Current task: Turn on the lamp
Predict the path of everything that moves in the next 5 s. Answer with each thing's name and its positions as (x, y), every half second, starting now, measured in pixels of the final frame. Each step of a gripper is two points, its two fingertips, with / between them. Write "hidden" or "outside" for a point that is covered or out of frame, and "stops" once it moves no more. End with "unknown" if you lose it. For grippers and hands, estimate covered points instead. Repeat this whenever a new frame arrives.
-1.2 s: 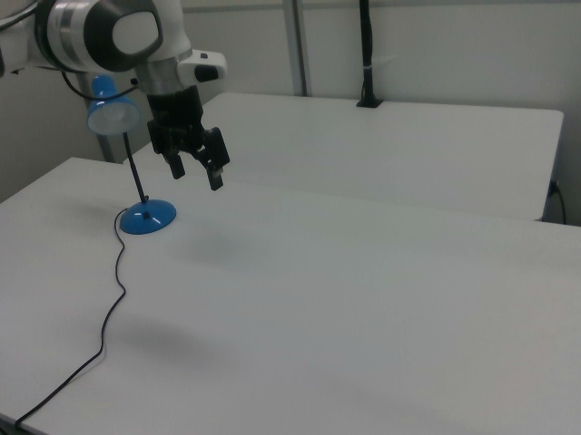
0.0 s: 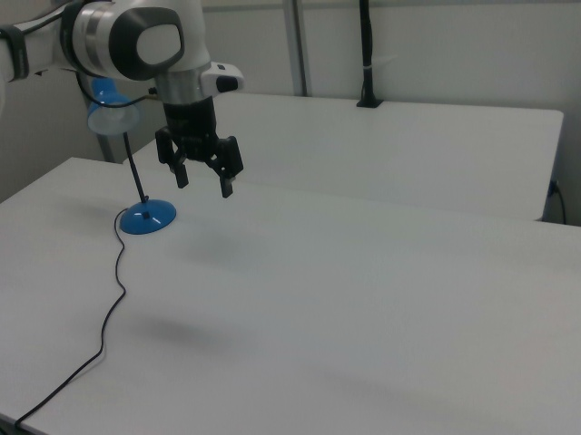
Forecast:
gripper: (228, 194)/(187, 186) (200, 193)/(185, 191) (163, 200)/(162, 200) (150, 212)/(149, 212) (150, 205)/(150, 205) (146, 207)/(146, 207) (144, 209)/(144, 209) (143, 207)/(143, 208) (149, 202)/(149, 202) (151, 207)/(150, 207) (150, 211)/(150, 211)

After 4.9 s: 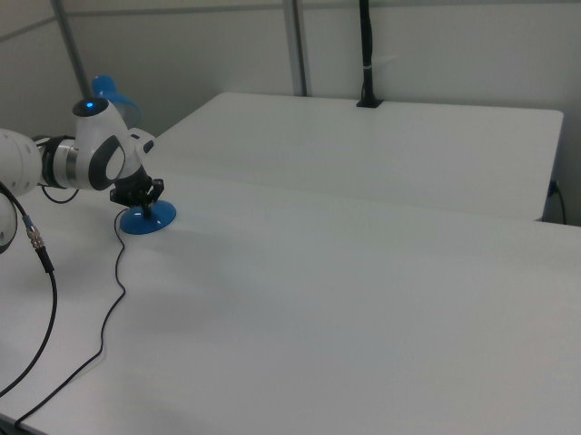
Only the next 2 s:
gripper: (150, 211)/(150, 211) (151, 211)/(150, 211) (150, 211)/(150, 211) (149, 204)/(149, 204) (153, 198)/(152, 198)

